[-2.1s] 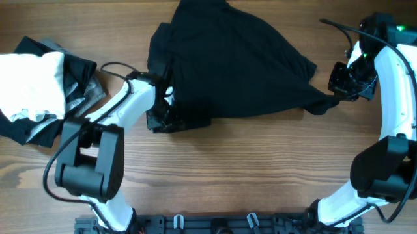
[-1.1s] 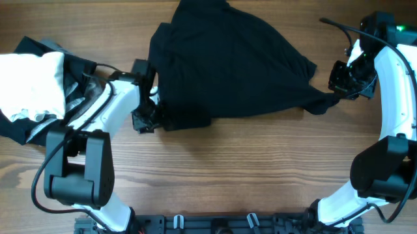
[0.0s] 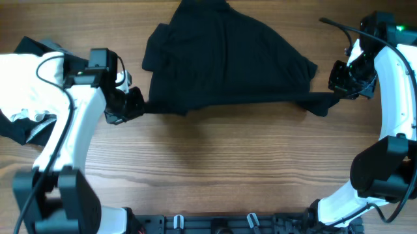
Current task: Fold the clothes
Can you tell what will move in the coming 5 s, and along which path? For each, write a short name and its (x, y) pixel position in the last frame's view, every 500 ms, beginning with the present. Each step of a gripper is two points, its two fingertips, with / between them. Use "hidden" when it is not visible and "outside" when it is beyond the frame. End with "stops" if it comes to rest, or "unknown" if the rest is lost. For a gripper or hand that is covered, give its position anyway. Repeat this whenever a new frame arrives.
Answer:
black t-shirt: (225, 63) (218, 86) (210, 109) (206, 110) (205, 111) (205, 111) (205, 111) (205, 111) (225, 98) (235, 92) (235, 92)
robot's left gripper: (141, 114)/(141, 114) (122, 123)/(123, 123) (112, 141)/(112, 141) (104, 148)/(117, 141) (100, 137)/(118, 128) (102, 122)/(118, 114) (106, 121)/(122, 113) (106, 122)/(122, 114) (105, 119)/(122, 111) (120, 103)/(139, 96) (144, 106)/(159, 102)
robot's right gripper: (336, 95)/(337, 96) (332, 111)/(333, 111) (309, 128)/(321, 132) (301, 73)/(315, 79) (295, 77)/(305, 80) (317, 65)/(317, 65) (305, 73)/(317, 77) (297, 77)/(300, 78) (338, 42)/(338, 42) (330, 62)/(347, 73) (307, 97)/(322, 105)

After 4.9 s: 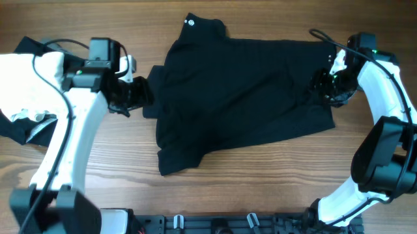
black t-shirt: (235, 92) (235, 92) (235, 92) (235, 92) (236, 92) (238, 95) (242, 99) (243, 101) (243, 101) (235, 102) (224, 103)
robot's left gripper: (138, 102)/(153, 98) (156, 114)/(170, 111) (157, 114)/(171, 111) (155, 124)/(172, 121) (156, 125)/(172, 122) (156, 125)/(172, 122) (154, 132)/(171, 129) (153, 121)/(173, 117) (164, 97)/(168, 96) (150, 95)/(150, 95) (131, 82)/(144, 78)
robot's right gripper: (307, 90)/(322, 99) (306, 96)/(316, 102) (320, 95)/(320, 95) (314, 93)/(328, 102) (311, 102)/(312, 102) (337, 134)/(338, 135) (336, 145)/(347, 157) (312, 104)/(323, 111) (306, 102)/(318, 108) (307, 109)/(320, 116) (301, 117)/(314, 125)

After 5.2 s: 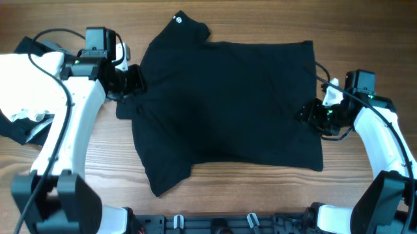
robot's left gripper: (133, 92)/(147, 87) (133, 133)/(149, 126) (145, 162)/(156, 155) (150, 162)/(156, 156) (145, 165)/(155, 154) (151, 172)/(165, 161) (149, 182)/(165, 170) (149, 187)/(163, 176) (160, 176)/(160, 176) (157, 164)/(157, 164) (155, 164)/(155, 164)
robot's right gripper: (294, 115)/(308, 122) (305, 135)/(313, 142) (312, 134)/(319, 140) (310, 130)/(320, 139) (310, 135)/(322, 144) (306, 138)/(322, 152) (299, 147)/(314, 162) (300, 144)/(315, 158) (301, 141)/(315, 156) (297, 159)/(304, 169) (302, 160)/(302, 160)

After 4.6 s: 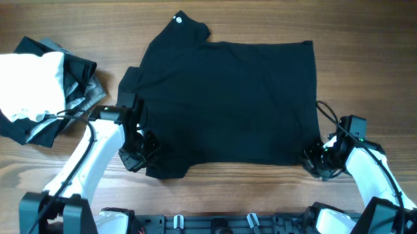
black t-shirt: (218, 101) (220, 101) (224, 96) (228, 89) (228, 88) (228, 88) (226, 88) (214, 92) (214, 100) stops
robot's left gripper: (156, 163)/(156, 163) (154, 165)/(154, 165) (146, 143)/(146, 143) (155, 107)/(155, 107) (147, 99)/(164, 92) (135, 116)/(154, 111) (149, 126)/(150, 126) (130, 131)/(130, 131) (127, 140)/(127, 140) (119, 134)/(130, 130) (134, 128)/(145, 124)
robot's right gripper: (298, 155)/(304, 163) (305, 159)/(305, 159) (318, 143)/(318, 143) (319, 113)/(319, 113) (313, 98)/(322, 108) (314, 117)/(329, 131) (309, 129)/(325, 142) (298, 134)/(311, 144) (314, 145)/(314, 145) (309, 123)/(323, 134) (300, 122)/(310, 130)

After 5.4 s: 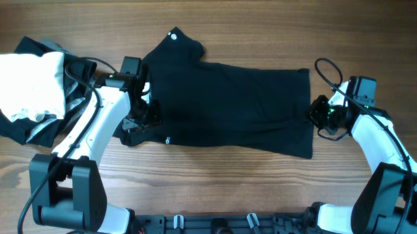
robot's left gripper: (146, 128)/(161, 125) (158, 133)/(175, 131) (165, 133)/(175, 132) (169, 130)/(169, 130) (141, 129)/(153, 126) (131, 124)/(141, 120) (138, 121)/(141, 120) (141, 116)/(141, 116) (138, 80)/(138, 80) (142, 83)/(143, 83) (148, 98)/(150, 98)
robot's right gripper: (306, 110)/(307, 110) (301, 112)/(301, 112) (300, 113)/(301, 114) (300, 113)/(301, 114) (300, 114)/(301, 115) (300, 115)/(301, 115) (300, 115)/(301, 116) (300, 115)/(301, 116) (304, 117)/(310, 122) (307, 117)/(308, 118) (306, 115)/(306, 116)

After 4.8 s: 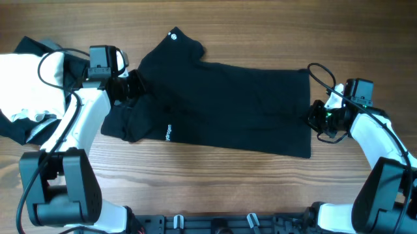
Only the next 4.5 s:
robot's left gripper: (137, 91)/(148, 85) (172, 111)/(172, 111) (177, 100)/(177, 100) (172, 75)/(178, 75) (171, 100)/(171, 100) (176, 85)/(176, 85) (141, 99)/(153, 97) (125, 113)/(138, 108) (134, 112)/(134, 112) (132, 112)/(132, 112)
robot's right gripper: (304, 117)/(304, 117) (307, 113)/(308, 113) (307, 113)/(308, 113) (307, 112)/(309, 114) (307, 112)/(309, 114) (306, 113)/(309, 114) (307, 114)/(318, 121) (308, 120)/(322, 132) (304, 132)/(319, 145) (297, 140)/(306, 147)

